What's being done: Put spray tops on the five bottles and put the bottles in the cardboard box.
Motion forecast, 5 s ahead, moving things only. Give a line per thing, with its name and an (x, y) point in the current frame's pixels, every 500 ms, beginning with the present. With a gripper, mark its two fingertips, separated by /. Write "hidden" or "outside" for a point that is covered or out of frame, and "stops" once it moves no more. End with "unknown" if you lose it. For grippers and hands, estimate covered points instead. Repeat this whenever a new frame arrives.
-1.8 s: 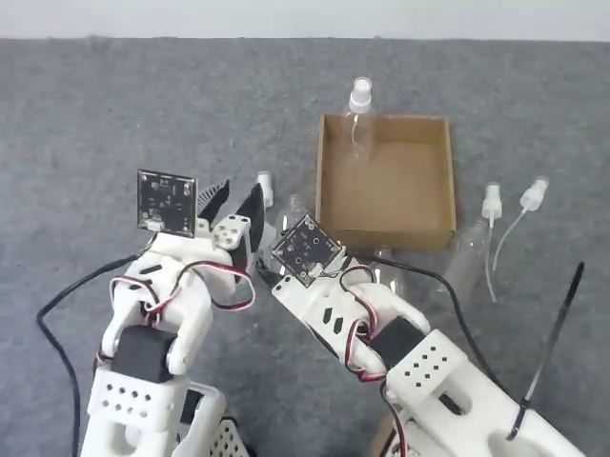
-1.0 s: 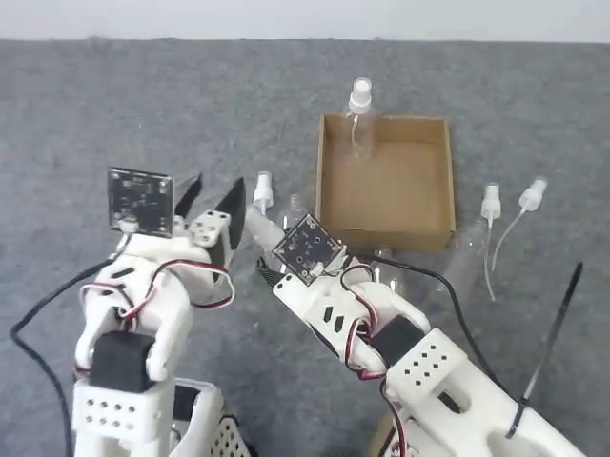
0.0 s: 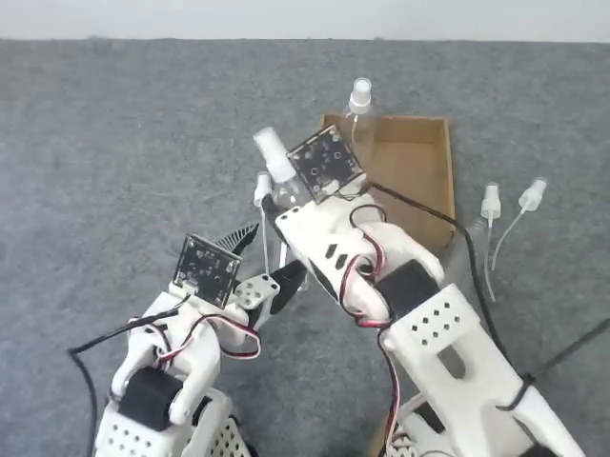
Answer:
clear bottle with white spray top: (289, 187) (350, 167) (404, 142) (431, 101) (423, 120) (422, 123) stops
left gripper: (259, 223)/(311, 255) (261, 222)/(314, 251) (262, 221)/(317, 249) (262, 222)/(317, 249) (262, 222)/(317, 248) (262, 222)/(317, 248) (262, 222)/(317, 248) (262, 222)/(317, 248) (262, 222)/(317, 248) (260, 221)/(315, 247) (251, 218)/(308, 242)
right gripper: (264, 195)/(303, 172) (321, 167)/(365, 152) (373, 134)/(420, 128) (410, 88)/(448, 89) (402, 103)/(441, 105) (401, 105)/(440, 107) (403, 104)/(443, 106) (408, 97)/(452, 101) (417, 70)/(466, 75) (434, 110)/(486, 114) (470, 193)/(520, 197)

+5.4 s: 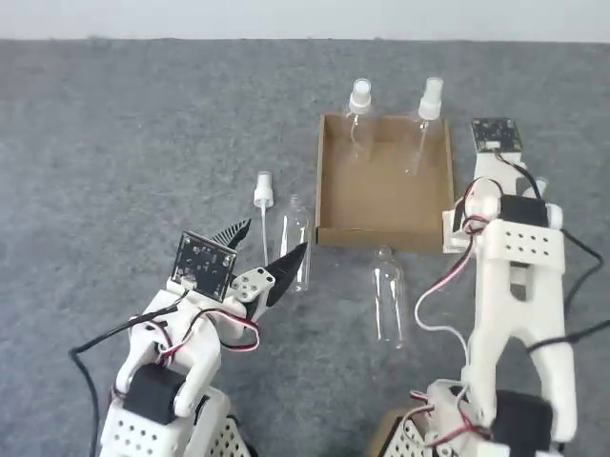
white spray top with tube: (523, 210) (523, 210) (523, 210) (537, 211) (546, 193) (445, 209) (316, 234) (265, 249) (266, 259) stops
left gripper: (251, 218)/(308, 242) (251, 218)/(308, 242) (251, 218)/(308, 242) (251, 218)/(308, 242) (235, 219)/(283, 230) (208, 212)/(254, 217) (179, 203)/(224, 204) (168, 200)/(213, 199) stops
right gripper: (465, 220)/(510, 226) (517, 183)/(558, 197) (517, 194)/(550, 207) (536, 193)/(554, 200) (546, 172)/(561, 178) (441, 190)/(457, 191) (309, 219)/(324, 214) (261, 229)/(282, 219) (268, 226)/(299, 213) (379, 208)/(418, 203) (454, 204)/(493, 205)

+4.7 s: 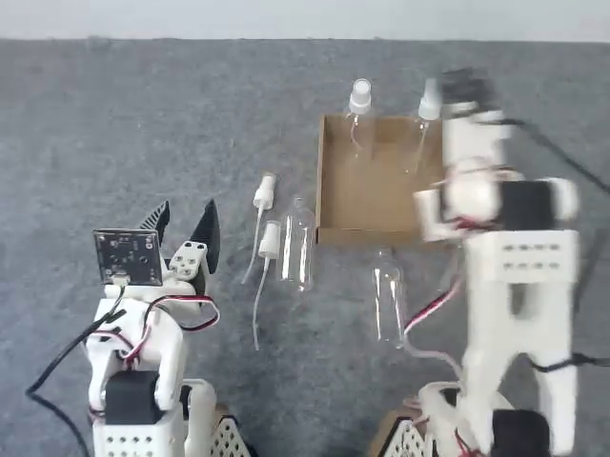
white spray top with tube: hidden hidden (491, 221) (511, 222) (499, 201) (354, 226) (290, 228) (268, 236) (252, 247) stops
right gripper: (441, 205)/(483, 204) (463, 203)/(499, 206) (484, 201)/(516, 208) (506, 202)/(524, 208) (493, 180)/(509, 184) (340, 207)/(356, 202) (275, 211)/(291, 204) (256, 224)/(273, 216) (263, 219)/(291, 205) (322, 206)/(358, 193) (386, 226)/(425, 221)

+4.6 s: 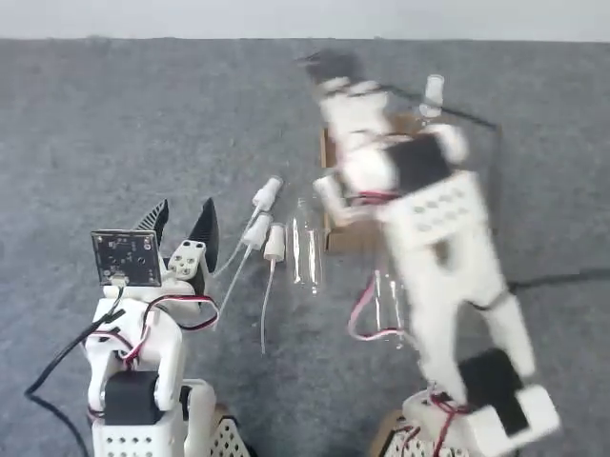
clear plastic bottle: hidden hidden (481, 269) (512, 279) (523, 282) (522, 282) (521, 282) (521, 282) (521, 281) hidden hidden
left gripper: (167, 198)/(211, 197) (167, 199)/(211, 198) (168, 200)/(212, 198) (173, 205)/(216, 205) (212, 198)/(249, 207) (239, 187)/(273, 199) (252, 183)/(278, 193) (243, 180)/(257, 187) (218, 233)/(233, 239) (217, 255)/(233, 261) (212, 236)/(229, 241)
right gripper: (336, 203)/(374, 190) (398, 231)/(437, 228) (459, 260)/(501, 266) (500, 290)/(537, 291) (512, 301)/(545, 300) (511, 302)/(544, 301) (510, 302)/(542, 301) (510, 302)/(542, 301) (507, 295)/(539, 296) (497, 270)/(529, 277) (473, 257)/(508, 259)

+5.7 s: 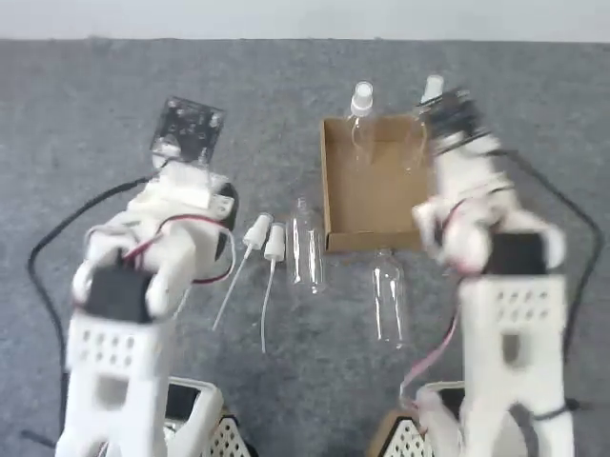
white spray top with tube: (198, 238) (195, 202) (191, 165) (191, 138) (201, 145) (216, 157) (238, 181) (256, 202) (265, 195) (283, 171) (267, 144)
clear plastic bottle: (457, 249) (395, 258) (332, 267) (282, 274) (284, 274) (283, 263) (283, 248) (287, 248) (292, 238) (304, 213) (285, 187)
left gripper: (202, 199)/(220, 204) (187, 164)/(208, 165) (172, 129)/(196, 127) (163, 103)/(189, 98) (176, 112)/(200, 106) (192, 125)/(214, 120) (213, 144)/(242, 141) (217, 143)/(255, 146) (200, 142)/(238, 145) (187, 174)/(237, 178) (235, 214)/(293, 240)
right gripper: (435, 244)/(476, 235) (367, 253)/(406, 238) (298, 262)/(336, 241) (244, 270)/(281, 243) (246, 271)/(282, 243) (244, 260)/(279, 229) (243, 244)/(277, 208) (246, 241)/(282, 208) (250, 225)/(289, 198) (267, 199)/(310, 173) (254, 177)/(299, 154)

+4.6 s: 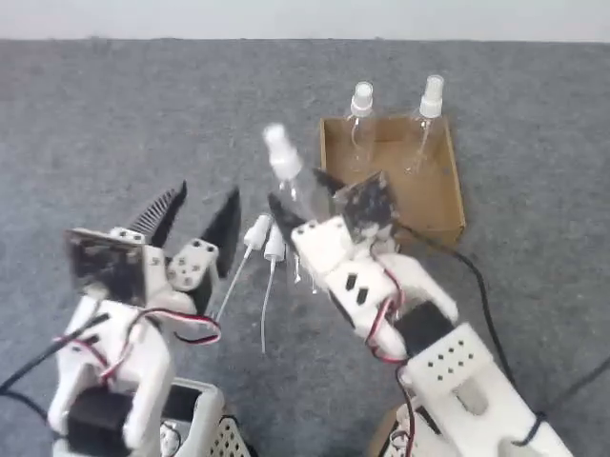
white spray top with tube: (287, 166) (262, 138) (283, 151) (313, 149) (333, 142) (350, 135) (361, 130) (361, 130) (364, 131) (366, 132) (378, 139)
clear plastic bottle: (306, 208) (280, 182) (299, 195) (325, 193) (340, 184) (353, 174) (360, 169) (360, 169) (361, 169) (362, 169) (368, 172)
left gripper: (185, 181)/(237, 185) (248, 222)/(307, 254) (250, 221)/(311, 252) (250, 221)/(312, 248) (234, 217)/(278, 235) (215, 212)/(235, 219) (203, 208)/(210, 209) stops
right gripper: (270, 193)/(315, 169) (251, 173)/(295, 150) (267, 184)/(313, 159) (288, 175)/(338, 153) (308, 163)/(355, 148) (328, 151)/(370, 143) (339, 144)/(379, 140) (339, 144)/(379, 140) (342, 144)/(386, 139) (343, 144)/(388, 139) (349, 154)/(401, 144)

